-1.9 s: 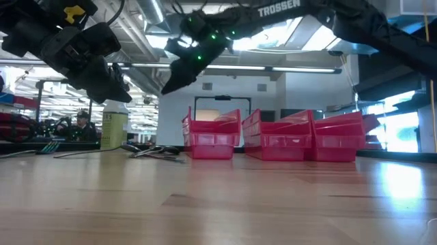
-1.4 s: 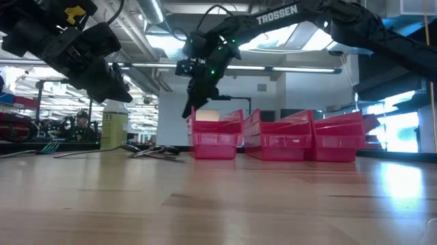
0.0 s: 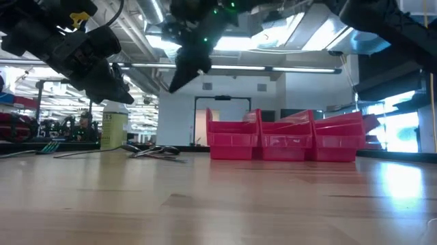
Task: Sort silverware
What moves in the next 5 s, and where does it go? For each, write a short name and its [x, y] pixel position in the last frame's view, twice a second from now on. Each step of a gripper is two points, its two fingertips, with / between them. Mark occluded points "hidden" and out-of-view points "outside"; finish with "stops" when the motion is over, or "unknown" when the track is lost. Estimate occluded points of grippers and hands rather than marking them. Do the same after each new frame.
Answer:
iridescent table knife: [163, 158] [163, 158] [163, 158] [165, 158] [175, 159] [180, 163] [218, 177] [259, 187] [266, 184] stops
robot's left gripper: [133, 102]/[133, 102] [128, 108]/[128, 108] [128, 107]/[128, 107] [128, 108]/[128, 108] [128, 108]/[128, 108] [123, 112]/[123, 112] [133, 83]/[133, 83] [138, 38]/[138, 38] [162, 55]/[162, 55] [157, 29]/[157, 29] [148, 45]/[144, 43]
robot's right gripper: [171, 85]/[171, 85] [163, 108]/[163, 108] [175, 140]/[175, 140] [167, 148]/[167, 148] [178, 153]/[178, 153] [188, 158]/[188, 158] [201, 162]/[201, 162] [281, 167]/[281, 167] [241, 124]/[241, 124] [223, 24]/[223, 24] outside

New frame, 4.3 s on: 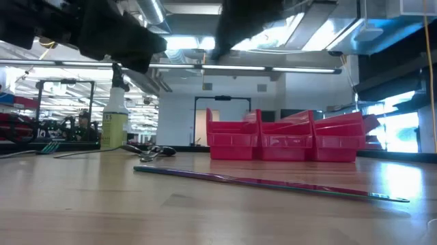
robot's left gripper: [166, 45]/[166, 45] [139, 46]/[139, 46] [183, 48]/[163, 40] [205, 98]/[172, 92] [197, 132]/[154, 136] [193, 165]/[156, 176] [189, 183]/[154, 190] [181, 185]/[146, 191] [172, 191]/[153, 196] [169, 197]/[153, 201] [170, 198]/[160, 200]
robot's right gripper: [216, 51]/[216, 51] outside outside outside outside outside outside outside outside outside outside

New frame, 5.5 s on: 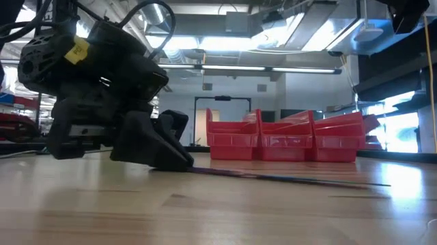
robot's left gripper: [180, 193]/[178, 194] [184, 184]/[183, 184] [188, 171]/[180, 174] [204, 154]/[183, 156] [204, 167]/[188, 171] [203, 171]/[188, 174] [202, 172]/[187, 175] [202, 173]/[186, 177] [208, 156]/[193, 157] [212, 151]/[198, 152] [212, 150]/[196, 151]
robot's right gripper: outside outside outside outside outside [271, 15]/[273, 45] [278, 129]/[278, 130] [281, 165]/[281, 165] [293, 170]/[293, 170] [273, 127]/[273, 127] [289, 151]/[289, 151]

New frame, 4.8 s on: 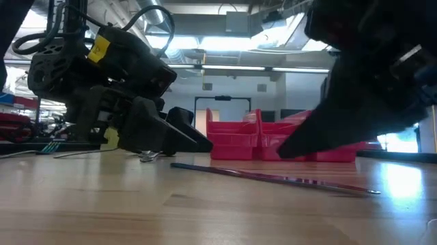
robot's left gripper: [212, 150]/[196, 151] [207, 148]/[186, 148] [201, 162]/[179, 162] [215, 150]/[196, 151] [215, 164]/[197, 164] [210, 171]/[188, 176] [201, 190]/[185, 193] [196, 191]/[189, 192] stops
robot's right gripper: [279, 138]/[279, 138] [303, 165]/[303, 165] [313, 172]/[313, 172] [317, 175]/[317, 175] stops

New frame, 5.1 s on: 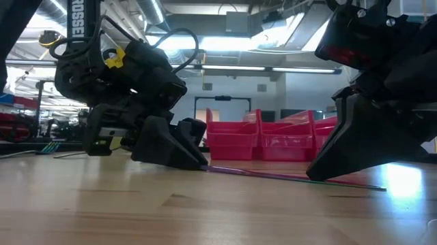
iridescent table knife: [275, 176] [275, 176] [275, 176] [277, 169] [285, 138] [315, 86] [321, 52] [312, 30] [309, 22] [308, 24] [308, 26]
robot's left gripper: [193, 193]/[188, 194] [194, 193]/[189, 194] [194, 192]/[189, 192] [204, 171]/[200, 171] [224, 146]/[220, 145] [258, 78]/[257, 77] [278, 63]/[279, 62] [277, 38]/[279, 37] [277, 33]/[279, 31] [277, 33]/[280, 32] [277, 36]/[279, 35]
robot's right gripper: [316, 176]/[316, 176] [316, 176]/[316, 176] [297, 132]/[297, 132] [258, 4]/[265, 26] outside outside outside outside/[376, 15] outside/[327, 29] [304, 3]/[315, 30] [297, 16]/[303, 32]

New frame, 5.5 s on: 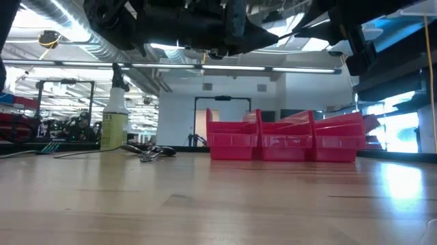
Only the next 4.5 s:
iridescent table knife: [307, 29] [308, 29] [309, 27] [309, 25] [308, 27] [304, 50] [299, 74] [301, 93] [306, 108] [305, 118]
robot's left gripper: [276, 38]/[278, 37] [277, 40]/[279, 39] [276, 40]/[278, 40] [275, 39]/[280, 38] [273, 4]/outside outside outside [161, 20]/[137, 1] [165, 26]/[144, 7] [164, 29]/[143, 10]
robot's right gripper: [296, 26]/[297, 27] [295, 25]/[297, 31] [295, 27]/[295, 28] [294, 27]/[294, 27] [306, 16]/[306, 16] [310, 41]/[310, 41] [297, 74]/[297, 74] [296, 96]/[296, 96] [306, 111]/[306, 111] [304, 128]/[304, 128]

